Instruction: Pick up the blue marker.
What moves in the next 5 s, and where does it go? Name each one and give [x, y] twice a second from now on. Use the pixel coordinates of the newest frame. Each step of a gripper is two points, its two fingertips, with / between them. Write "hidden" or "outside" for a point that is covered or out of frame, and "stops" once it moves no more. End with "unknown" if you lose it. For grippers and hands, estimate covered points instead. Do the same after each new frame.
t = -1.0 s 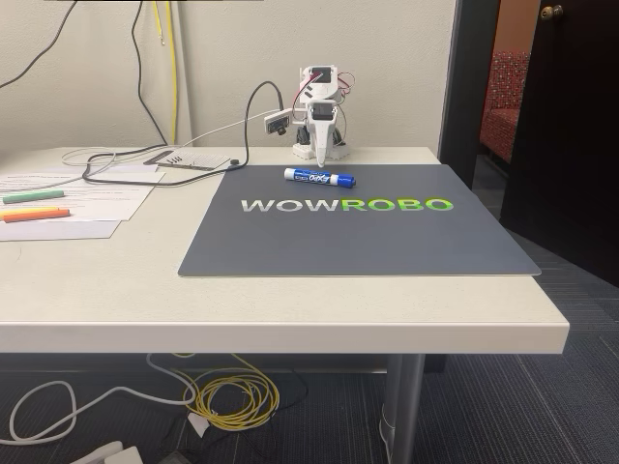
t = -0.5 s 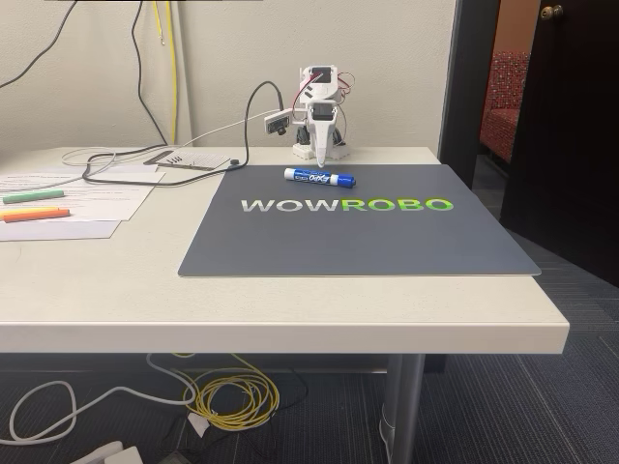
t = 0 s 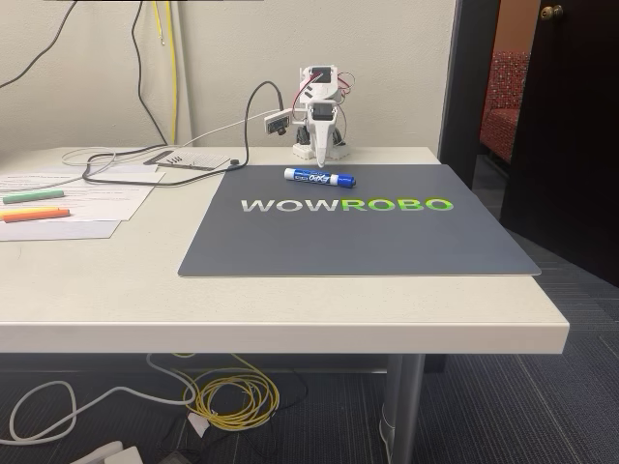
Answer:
gripper: [321, 166]/[321, 166] [328, 167]/[328, 166] [328, 167]/[328, 167] [323, 166]/[323, 166] [319, 142]/[319, 142] [306, 145]/[306, 145] [311, 150]/[311, 150] [319, 157]/[319, 157] [321, 166]/[316, 169] [321, 176]/[314, 182] [321, 182]/[315, 187]

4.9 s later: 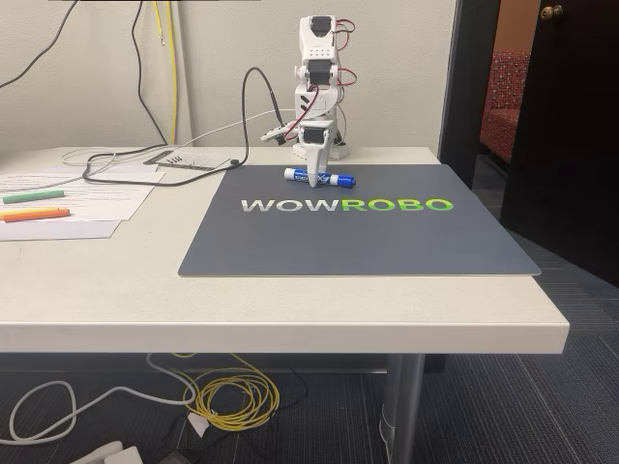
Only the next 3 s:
blue marker: [320, 177] [322, 176] [326, 156] [331, 111] [340, 77] [340, 56] [333, 38]
gripper: [321, 182]/[314, 187] [321, 182]/[318, 184] [325, 162]/[323, 162] [330, 118]/[329, 115] [340, 83]/[339, 77] [342, 67]/[342, 61] [330, 45]/[329, 38]

